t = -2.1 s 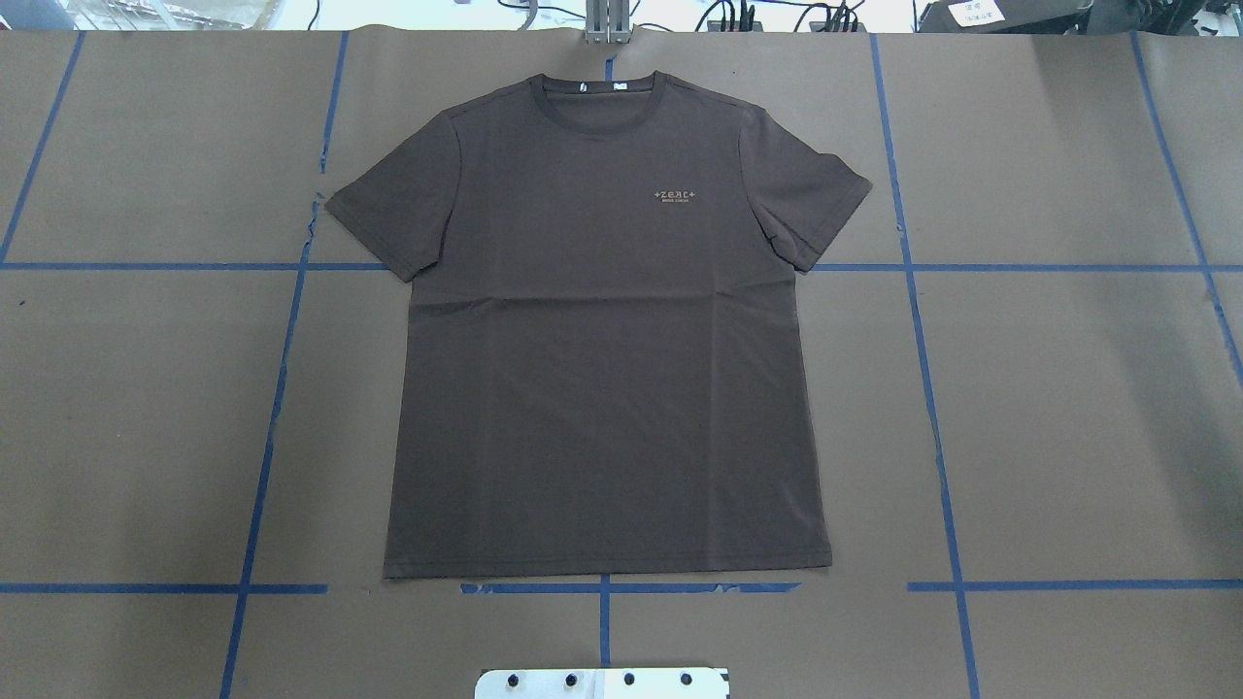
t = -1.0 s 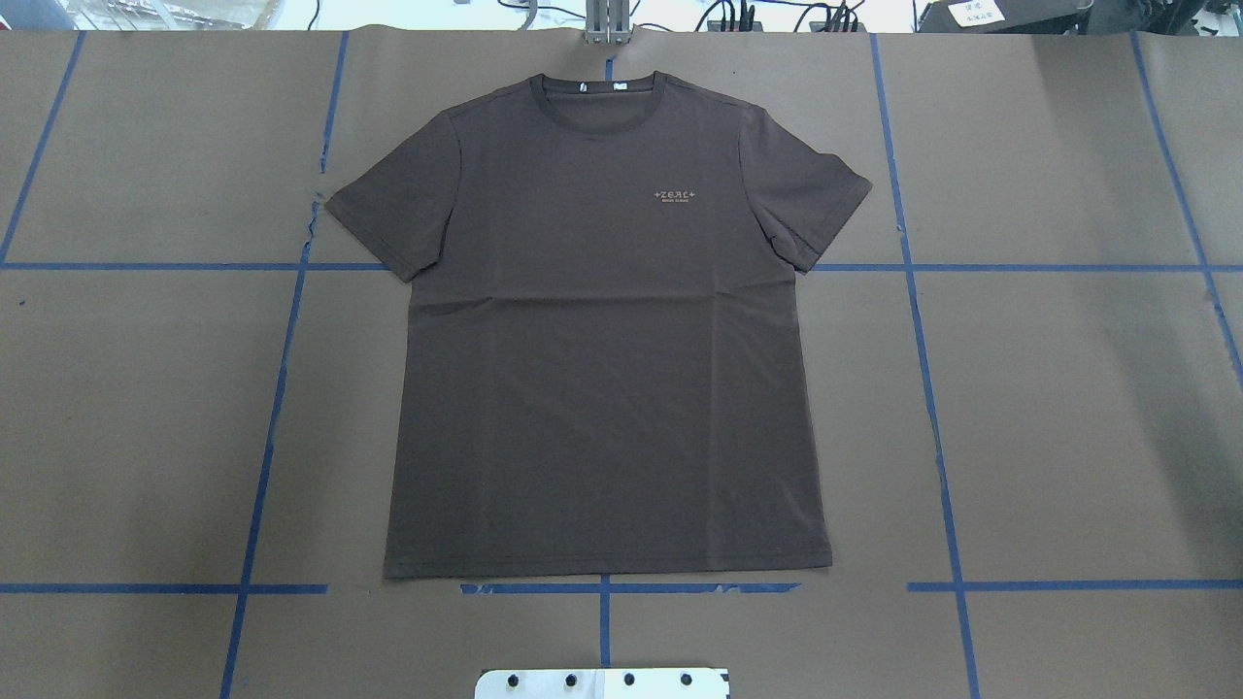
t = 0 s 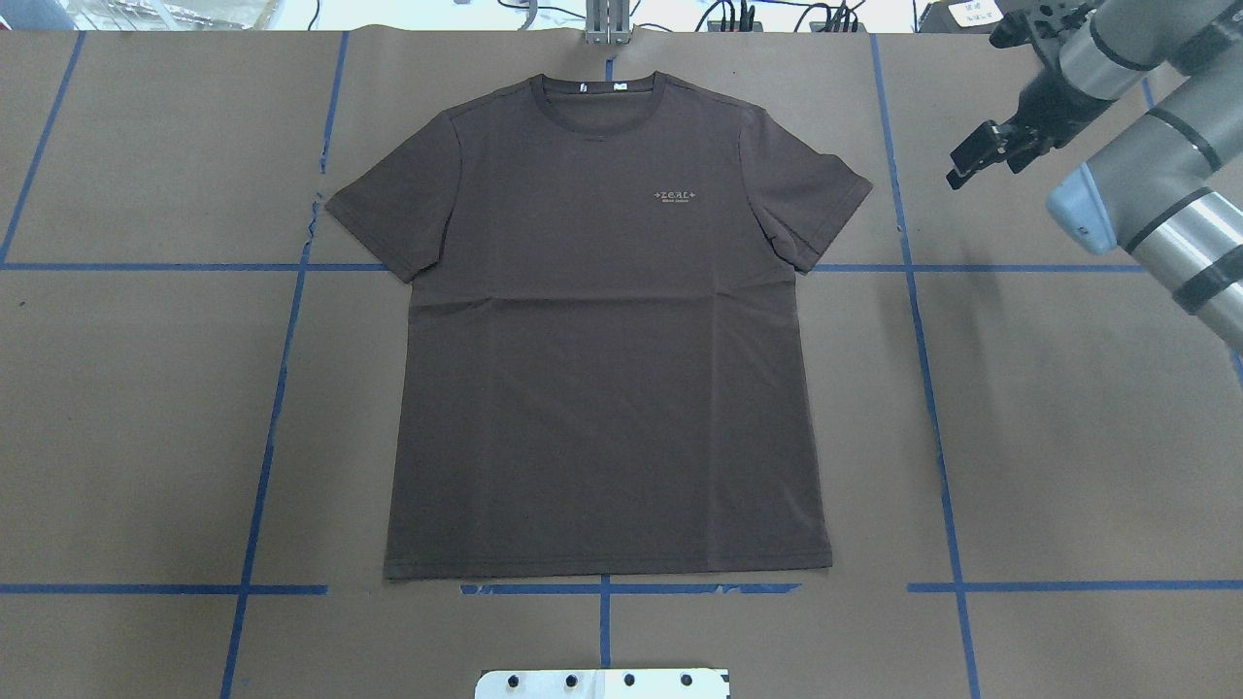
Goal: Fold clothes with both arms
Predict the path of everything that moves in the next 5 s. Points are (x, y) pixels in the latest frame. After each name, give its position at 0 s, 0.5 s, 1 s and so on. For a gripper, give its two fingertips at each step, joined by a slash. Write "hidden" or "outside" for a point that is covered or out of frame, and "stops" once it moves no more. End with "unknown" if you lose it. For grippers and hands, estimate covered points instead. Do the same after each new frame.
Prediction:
robot's right gripper: (950, 186)/(1006, 171) (846, 181)/(905, 186) (835, 180)/(890, 190) (840, 183)/(877, 191) (823, 168)/(842, 172) (822, 173)/(822, 173) (833, 172)/(841, 174) (839, 173)/(868, 180) (844, 173)/(875, 180) (847, 175)/(879, 181) (863, 181)/(864, 181)

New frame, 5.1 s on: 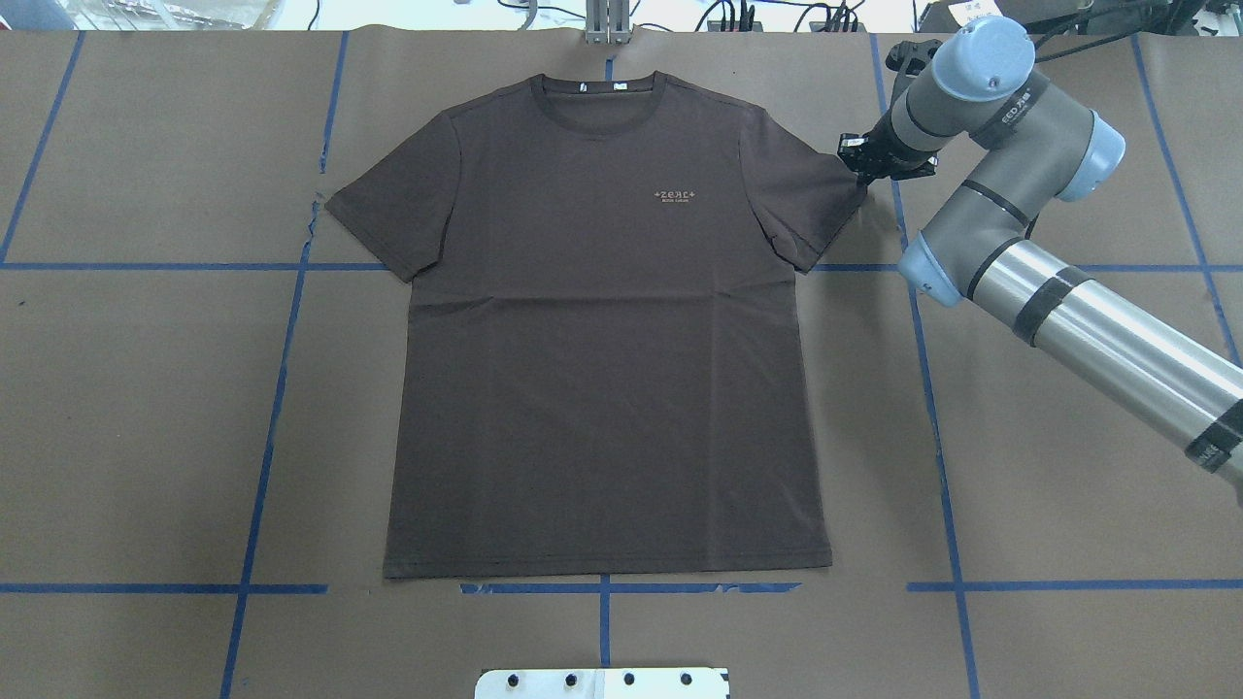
robot's left gripper: outside outside outside outside outside outside outside outside outside/(36, 221) (185, 203)/(255, 200) (269, 187)/(329, 184)
robot's right gripper: (862, 180)/(863, 180) (833, 159)/(835, 159) (766, 166)/(767, 167) (736, 164)/(737, 164) (732, 163)/(733, 163) (730, 159)/(731, 159) (722, 158)/(724, 158) (694, 145)/(723, 154) (750, 150)/(816, 175) (915, 179)/(980, 210) (993, 222)/(1060, 252)

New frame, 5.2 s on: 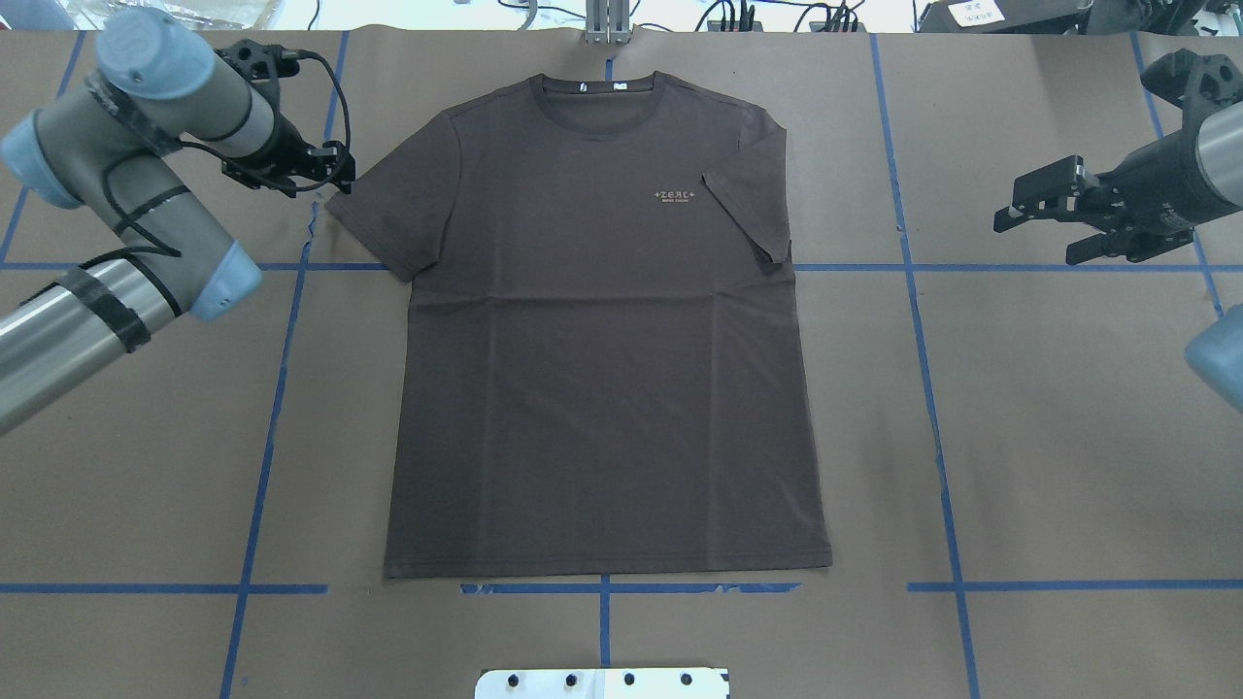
robot's left gripper: (295, 194)/(348, 191) (319, 206)/(354, 204) (346, 198)/(349, 198) (350, 193)/(351, 193) (328, 196)/(356, 194) (323, 201)/(350, 199) (320, 204)/(347, 201) (322, 206)/(345, 203) (324, 208)/(345, 206) (339, 211)/(340, 211) (387, 192)/(389, 192)

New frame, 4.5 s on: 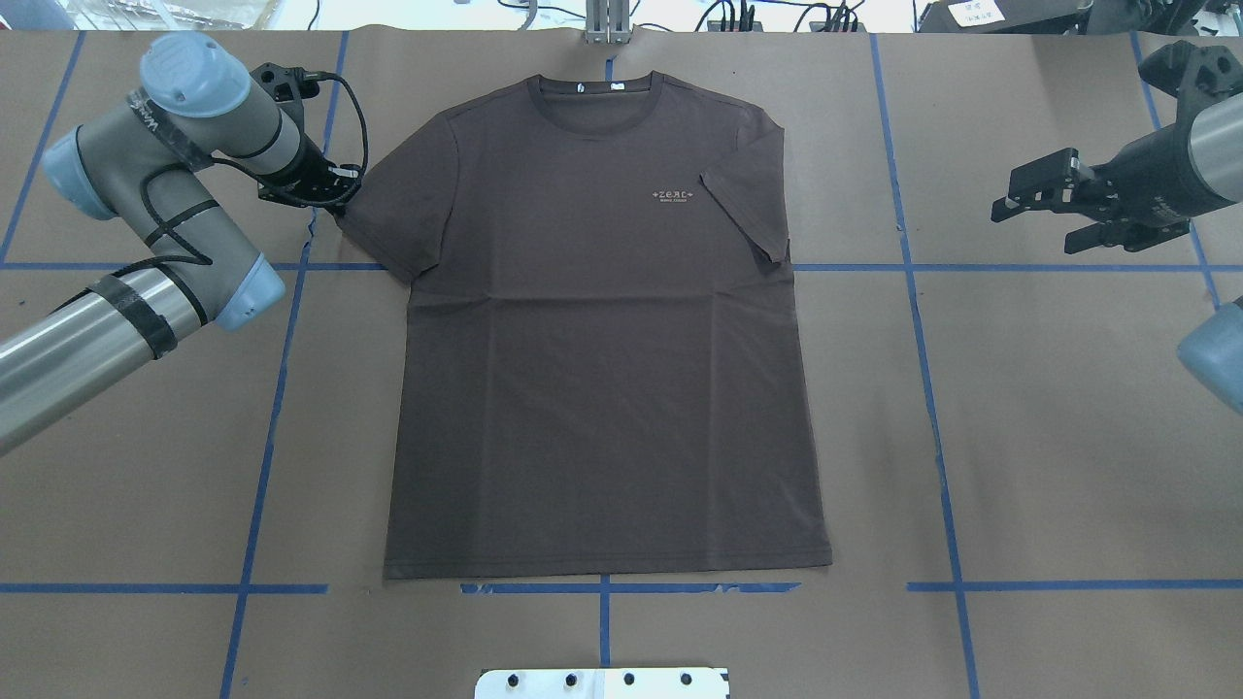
robot's left gripper: (339, 212)/(341, 212) (389, 191)/(391, 191) (438, 178)/(439, 178) (459, 178)/(461, 178) (472, 182)/(473, 181) (472, 183)/(500, 173) (469, 209)/(507, 192) (452, 241)/(488, 222) (444, 246)/(481, 227) stops
robot's right gripper: (995, 215)/(1064, 244) (996, 215)/(1064, 244) (998, 218)/(1066, 246) (999, 219)/(1067, 248) (998, 218)/(1067, 247) (986, 226)/(1054, 255) (879, 312)/(946, 347) (796, 451)/(854, 488) (795, 501)/(848, 534) (798, 528)/(847, 557) (802, 545)/(845, 569)

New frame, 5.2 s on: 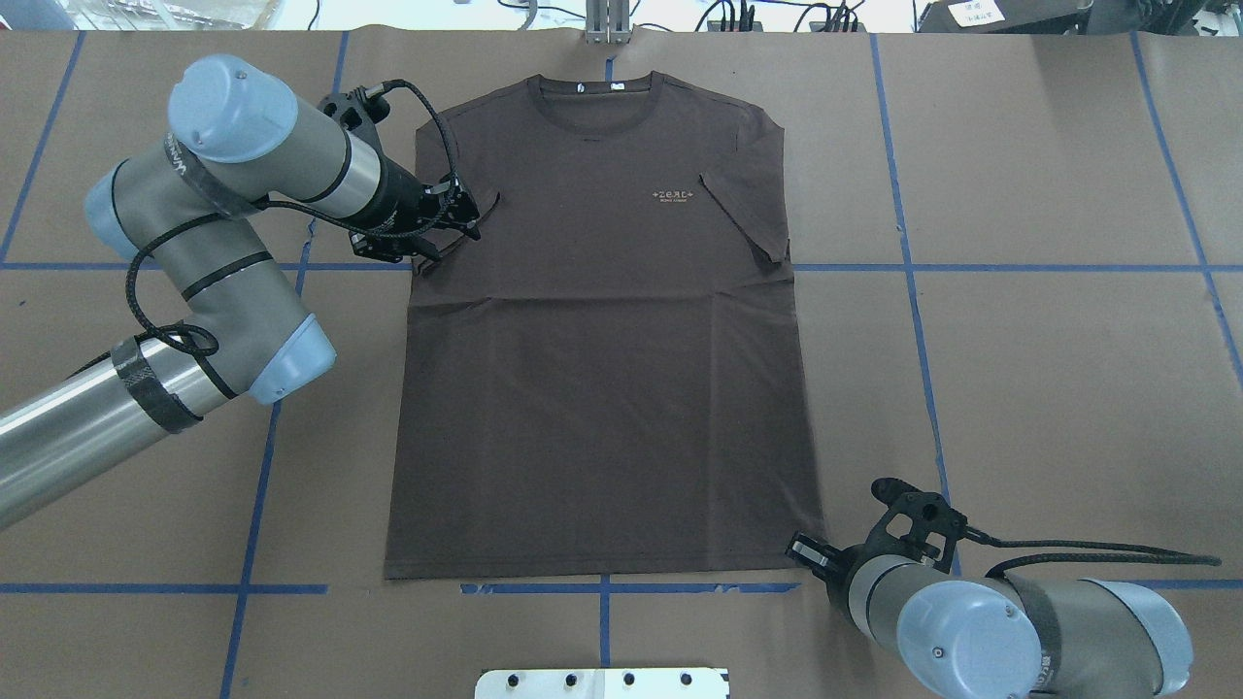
dark brown t-shirt: (604, 334) (604, 334) (604, 334) (604, 334) (604, 334) (604, 334) (604, 334) (604, 334) (604, 334) (604, 345) (606, 380)
robot's left gripper: (439, 254)/(476, 234) (439, 254)/(477, 234) (432, 315)/(474, 292) (378, 463)/(421, 438) (365, 514)/(405, 492) (374, 551)/(409, 532) (380, 566)/(410, 550) (379, 578)/(407, 564) (393, 575)/(398, 573) (398, 580)/(399, 580) (394, 640)/(395, 640)
robot's right gripper: (806, 551)/(838, 569) (820, 561)/(821, 561) (809, 557)/(811, 558) (809, 556)/(810, 557) (811, 557)/(812, 558) (811, 558)/(812, 558) (810, 558)/(811, 559) (808, 558)/(809, 559) (808, 558)/(810, 559) (809, 560)/(810, 561) (833, 621)/(835, 622)

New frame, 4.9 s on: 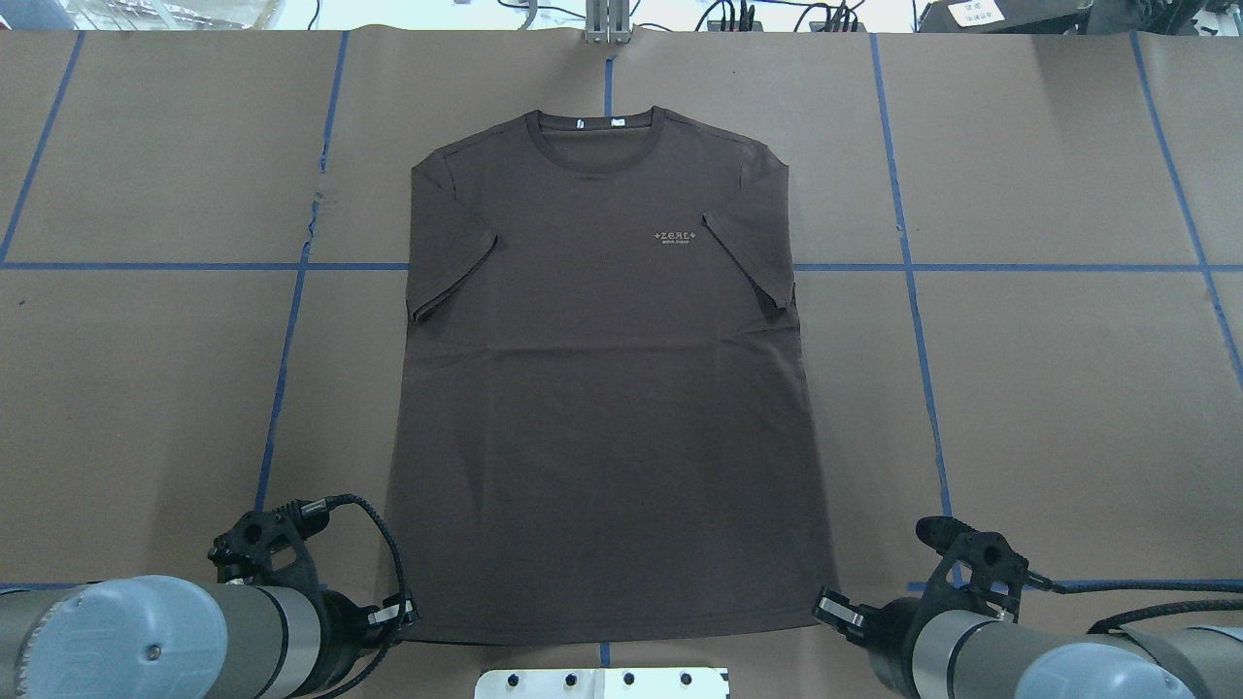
dark brown t-shirt: (606, 384) (606, 358) (606, 329) (603, 279) (601, 260) (599, 249) stops
robot's left gripper: (396, 632)/(397, 632) (401, 635)/(401, 634) (420, 417)/(421, 416) (401, 239)/(401, 239) (385, 163)/(385, 162) (388, 161)/(389, 161) (397, 160)/(400, 160) (394, 155)/(424, 147) stops
robot's right gripper: (831, 613)/(832, 613) (837, 570)/(838, 571) (798, 400)/(799, 401) (798, 238)/(799, 239) (796, 166)/(797, 167) (779, 152)/(780, 152) (778, 156)/(780, 157) (759, 146)/(783, 159) (772, 231)/(804, 251) (767, 281)/(803, 306) (768, 302)/(804, 325)

